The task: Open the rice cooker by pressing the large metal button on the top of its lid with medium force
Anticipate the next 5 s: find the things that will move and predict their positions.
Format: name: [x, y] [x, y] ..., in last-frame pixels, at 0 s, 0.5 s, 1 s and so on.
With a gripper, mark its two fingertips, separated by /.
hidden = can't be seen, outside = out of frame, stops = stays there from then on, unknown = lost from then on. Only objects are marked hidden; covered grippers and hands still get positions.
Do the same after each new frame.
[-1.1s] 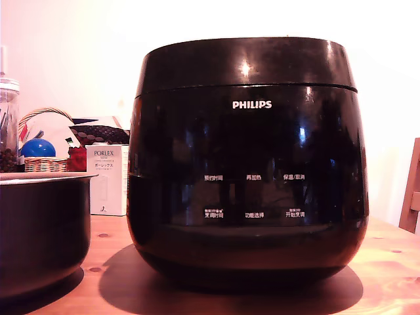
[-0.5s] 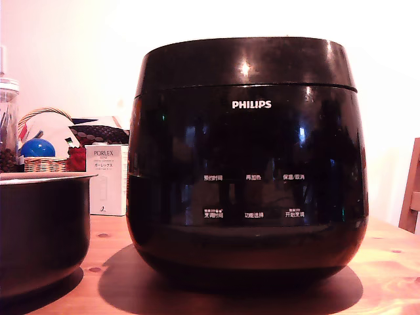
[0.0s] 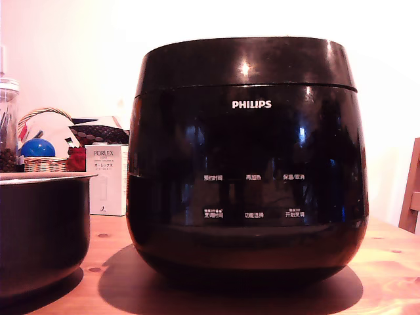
black rice cooker lid: [245, 64] [245, 64] [245, 64] [245, 64] [245, 64] [245, 64] [245, 64] [245, 64] [245, 64] [245, 64] [245, 53]
black robot gripper: outside outside outside outside [249, 12]/[247, 19] [254, 26]/[252, 31] [253, 40]/[250, 43] [251, 46]/[248, 48] [246, 48]/[243, 49] [249, 47]/[247, 48] [255, 26]/[252, 28]

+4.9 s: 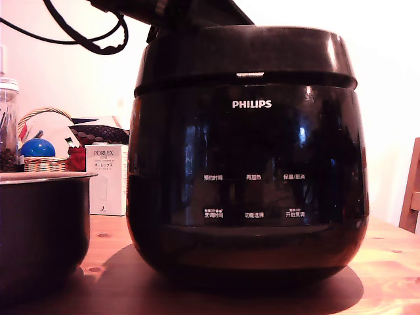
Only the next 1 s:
black rice cooker lid: [245, 55] [245, 45] [243, 37]
black robot gripper: [257, 31]/[255, 33] [244, 5]/[241, 9] outside

